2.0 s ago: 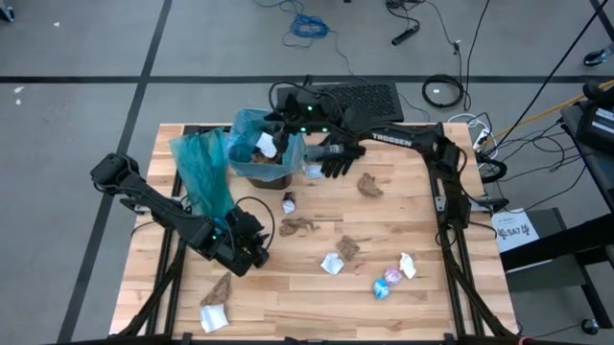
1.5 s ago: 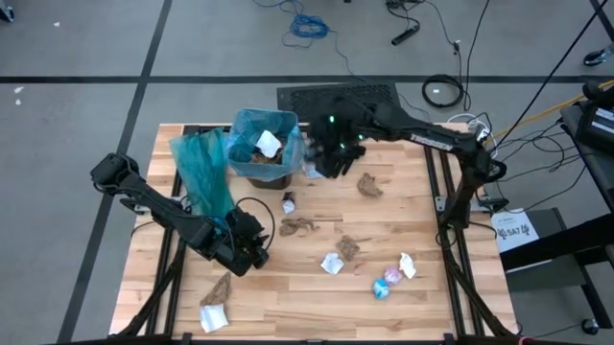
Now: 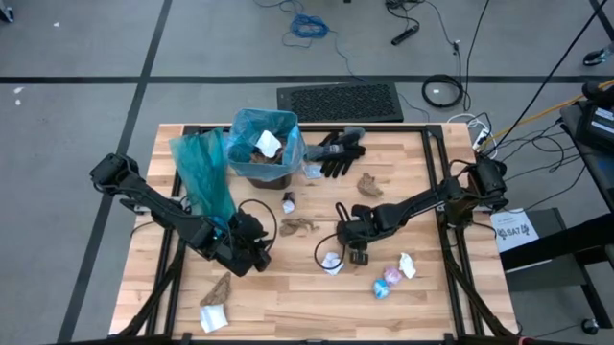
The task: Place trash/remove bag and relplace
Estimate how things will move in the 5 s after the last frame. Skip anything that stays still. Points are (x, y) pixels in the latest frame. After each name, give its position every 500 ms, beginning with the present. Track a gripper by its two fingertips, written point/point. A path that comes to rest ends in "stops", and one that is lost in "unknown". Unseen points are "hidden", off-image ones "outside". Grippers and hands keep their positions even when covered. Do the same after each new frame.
crumpled brown paper: (348, 247) (325, 215) (301, 184) (290, 166) (283, 153) (278, 145) stops
robot's left gripper: (269, 234)/(273, 241) (269, 234)/(273, 240) (269, 234)/(273, 240) (269, 233)/(273, 240) (270, 230)/(274, 237) (268, 231)/(272, 238) (265, 233)/(269, 239) (265, 234)/(269, 241) (266, 234)/(269, 241) (256, 237)/(261, 244) (255, 237)/(260, 243)
robot's right gripper: (351, 242)/(351, 238) (339, 223)/(339, 223) (300, 186)/(300, 186) (279, 137)/(279, 137) (274, 121)/(277, 115) (288, 135)/(292, 127) (321, 169)/(323, 161) (342, 187)/(344, 178) (365, 223)/(368, 216) (357, 232)/(360, 225) (357, 234)/(359, 227)

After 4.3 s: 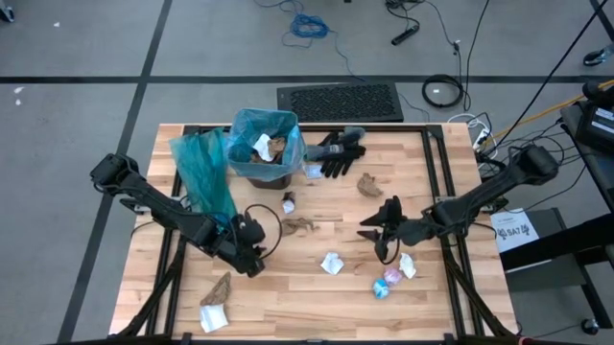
robot's left gripper: (262, 241)/(265, 249) (257, 238)/(262, 244) (259, 242)/(263, 248) (253, 229)/(257, 235) (243, 227)/(246, 233) (256, 234)/(256, 234) (264, 221)/(264, 221) (277, 232)/(278, 236) (276, 238)/(280, 249) (272, 229)/(275, 237) (280, 234)/(281, 234)

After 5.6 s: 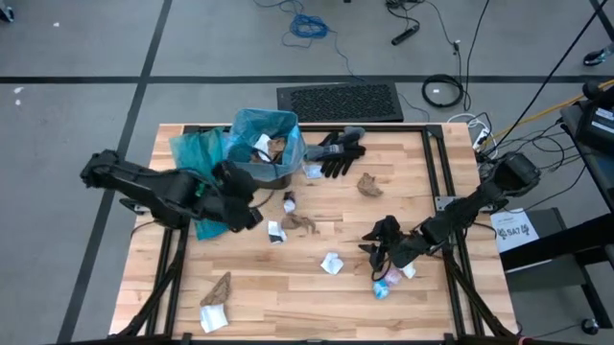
robot's left gripper: (259, 186)/(259, 186) (261, 181)/(261, 182) (264, 172)/(264, 172) (272, 183)/(272, 183) (275, 192)/(275, 192) (281, 196)/(282, 197) (292, 213)/(304, 218) (275, 230)/(289, 233) (269, 225)/(283, 228) (279, 244)/(288, 247) (281, 242)/(281, 242)
robot's right gripper: (359, 245)/(362, 239) (355, 248)/(358, 241) (351, 235)/(354, 227) (344, 228)/(347, 221) (332, 221)/(333, 218) (357, 193)/(361, 186) (377, 191)/(380, 182) (380, 192)/(382, 183) (375, 189)/(377, 181) stops

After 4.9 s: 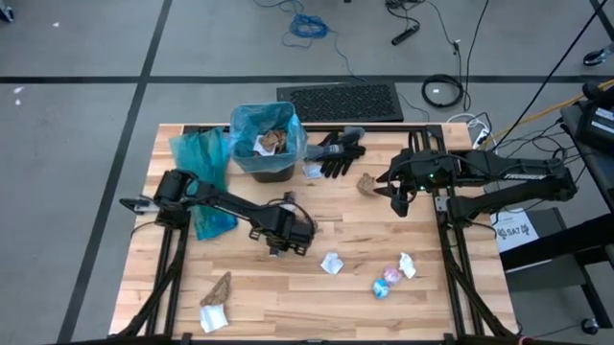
long brown paper scrap: (218, 290) (218, 290) (218, 290) (218, 290) (218, 290) (218, 290) hidden hidden hidden (208, 256) hidden
robot's left gripper: (281, 245)/(281, 245) (275, 216)/(275, 216) (255, 150)/(255, 150) (245, 126)/(250, 128) (240, 161)/(248, 165) (239, 239)/(247, 242) (233, 278)/(242, 279) (219, 288)/(228, 290) (218, 289)/(226, 292) (222, 273)/(223, 273) (243, 206)/(243, 206)
robot's right gripper: (374, 190)/(377, 182) (371, 191)/(374, 183) (360, 194)/(364, 187) (353, 193)/(357, 187) (351, 192)/(355, 185) (349, 195)/(352, 187) (350, 202)/(351, 193) (350, 204)/(352, 196) (344, 201)/(347, 194) stops

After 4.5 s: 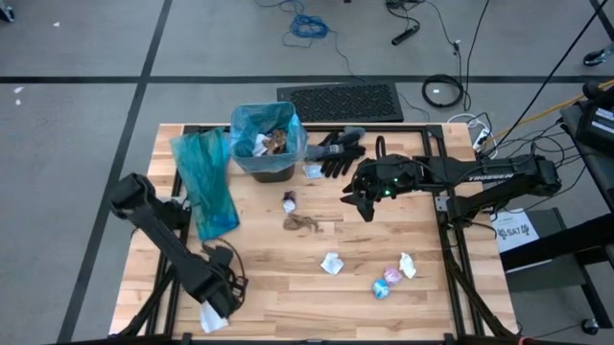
long brown paper scrap: (208, 256) hidden hidden (264, 137) stops
robot's left gripper: (222, 273)/(223, 273) (243, 206)/(243, 206) (251, 138)/(251, 139) (255, 119)/(262, 122) (249, 149)/(258, 153) (248, 208)/(257, 212) (256, 256)/(265, 260) (254, 273)/(263, 278) (234, 296)/(244, 299) (222, 312)/(233, 313) (220, 314)/(231, 314)
robot's right gripper: (341, 199)/(343, 192) (340, 199)/(343, 192) (334, 209)/(336, 202) (333, 212)/(335, 205) stops

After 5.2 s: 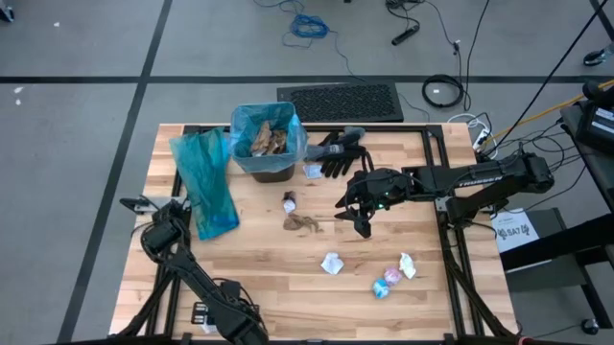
white folded napkin: (213, 318) (210, 309) (241, 209) (241, 134) (254, 113) (260, 123) (265, 134) stops
robot's left gripper: (215, 313)/(225, 313) (226, 312)/(226, 312) (247, 216)/(247, 216) (238, 139)/(238, 139) (263, 125)/(263, 125) (258, 120)/(262, 122) (261, 156)/(266, 161) (262, 192)/(266, 199) (248, 217)/(250, 224) (243, 220)/(244, 228) (248, 221)/(248, 229)
robot's right gripper: (335, 215)/(336, 207) (335, 216)/(336, 207) (335, 215)/(336, 207) (333, 206)/(336, 199) (329, 200)/(333, 195) (328, 202)/(332, 196) (325, 188)/(328, 181) (323, 196)/(325, 190) (303, 218)/(307, 212) (295, 217)/(300, 211) (295, 221)/(302, 208)

